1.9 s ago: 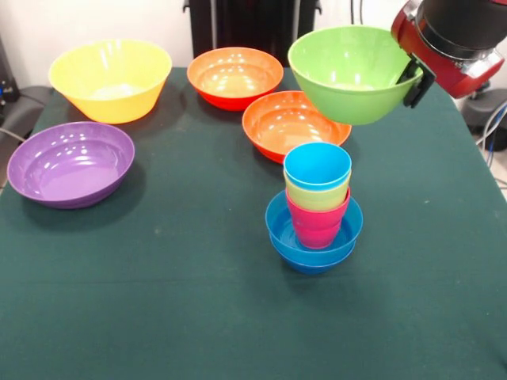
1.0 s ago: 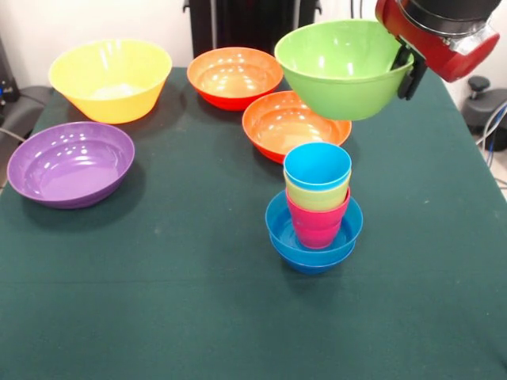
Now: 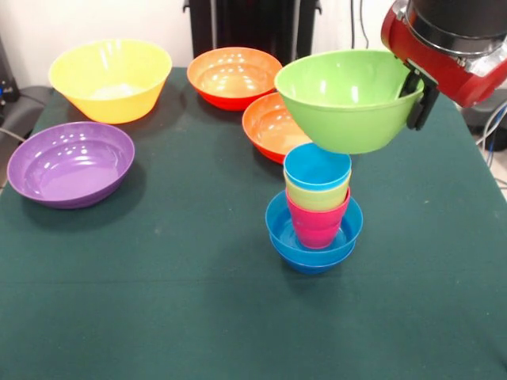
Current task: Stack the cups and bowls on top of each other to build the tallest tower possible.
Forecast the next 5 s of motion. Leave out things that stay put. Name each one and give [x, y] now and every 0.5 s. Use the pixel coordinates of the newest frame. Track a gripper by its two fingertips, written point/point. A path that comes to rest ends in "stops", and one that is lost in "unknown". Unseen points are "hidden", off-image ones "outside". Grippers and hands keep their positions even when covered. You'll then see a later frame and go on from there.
green bowl: [349, 99] [342, 109] [337, 118] [335, 117] [331, 116] [325, 125] [315, 131] [304, 132] [298, 132] [298, 133] [302, 134]
gripper: [409, 123]/[409, 123] [403, 134]/[403, 134] [397, 144]/[397, 144] [395, 145]/[395, 145] [394, 143]/[394, 143] [390, 154]/[390, 154] [378, 161]/[378, 161] [367, 161]/[367, 161] [357, 161]/[357, 161] [358, 164]/[358, 164] [364, 164]/[364, 164]

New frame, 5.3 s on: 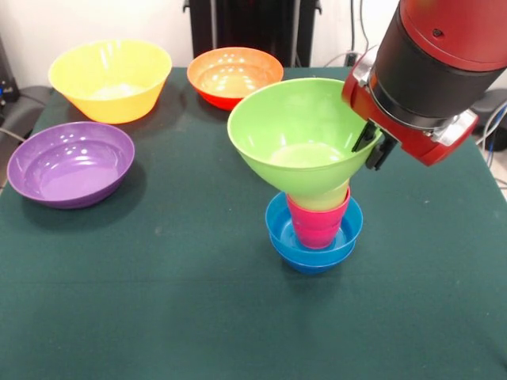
green bowl: [306, 134] [313, 124] [312, 104] [312, 93] [311, 96] [311, 98] [310, 106] [310, 116] [313, 122] [318, 121] [321, 119]
gripper: [367, 163]/[367, 163] [376, 153]/[376, 153] [376, 132]/[376, 132] [375, 121]/[375, 121] [374, 123]/[374, 123] [373, 125]/[373, 125] [373, 135]/[373, 135] [371, 145]/[371, 145] [374, 147]/[374, 147] [382, 149]/[382, 149] [384, 141]/[384, 141]

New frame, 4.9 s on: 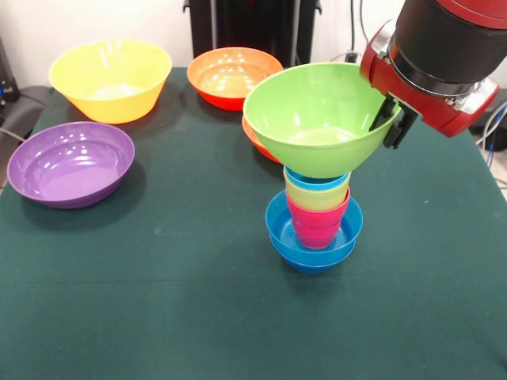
green bowl: [322, 118] [320, 121] [313, 131] [307, 133] [309, 131] [324, 129] [332, 127] [330, 127] [328, 127] stops
gripper: [385, 142]/[385, 142] [381, 145]/[381, 145] [372, 162]/[372, 162] [365, 161]/[365, 161] [368, 161]/[368, 161] [383, 158]/[383, 158] [391, 156]/[391, 156] [388, 156]/[388, 156] [384, 158]/[384, 158] [385, 157]/[385, 157] [403, 155]/[372, 131]

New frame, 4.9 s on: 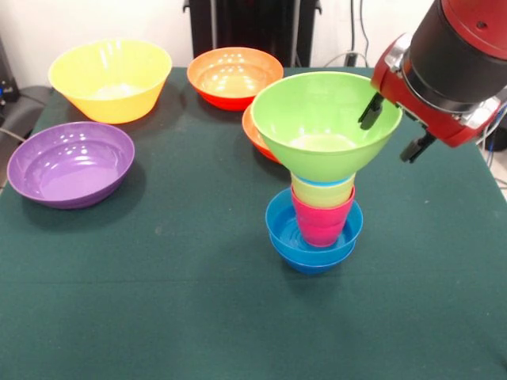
gripper: [400, 155]/[374, 135] [406, 155]/[374, 130] [406, 175]/[374, 150] [403, 158]/[372, 133] [409, 120]/[377, 92] [438, 107]/[401, 81] [466, 72]/[422, 48] [459, 30]/[411, 5] [395, 77]/[347, 51] [329, 123]/[280, 100] [300, 125]/[252, 102]

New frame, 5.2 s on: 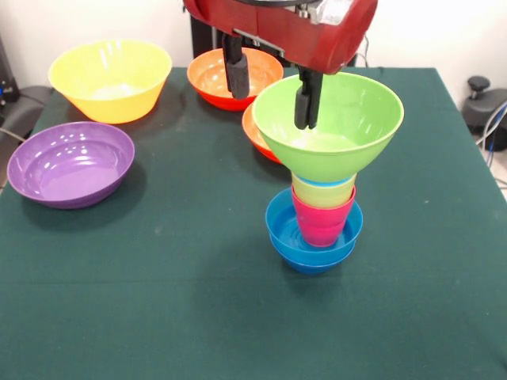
gripper: [297, 121]/[249, 99] [259, 114]/[211, 91] [186, 123]/[138, 102] [152, 166]/[104, 145] [143, 229]/[100, 208] [129, 255]/[90, 234] [122, 236]/[86, 214] [106, 194]/[72, 170] [92, 176]/[59, 153] [112, 186]/[81, 165] [131, 199]/[100, 181]

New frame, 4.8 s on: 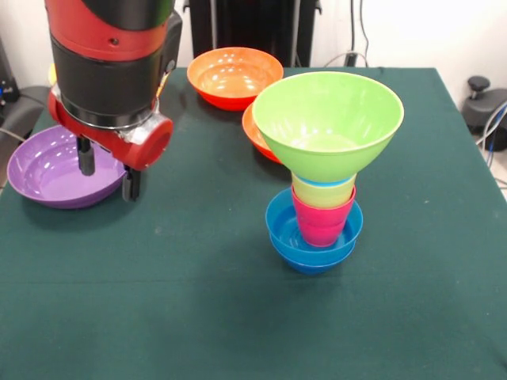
gripper: [125, 196]/[94, 177] [136, 199]/[106, 181] [137, 193]/[108, 176] [140, 189]/[113, 173] [131, 188]/[104, 173] [132, 190]/[106, 176] [140, 191]/[115, 178] [149, 190]/[124, 178] [142, 187]/[117, 175] [141, 183]/[117, 170] [140, 184]/[115, 172]

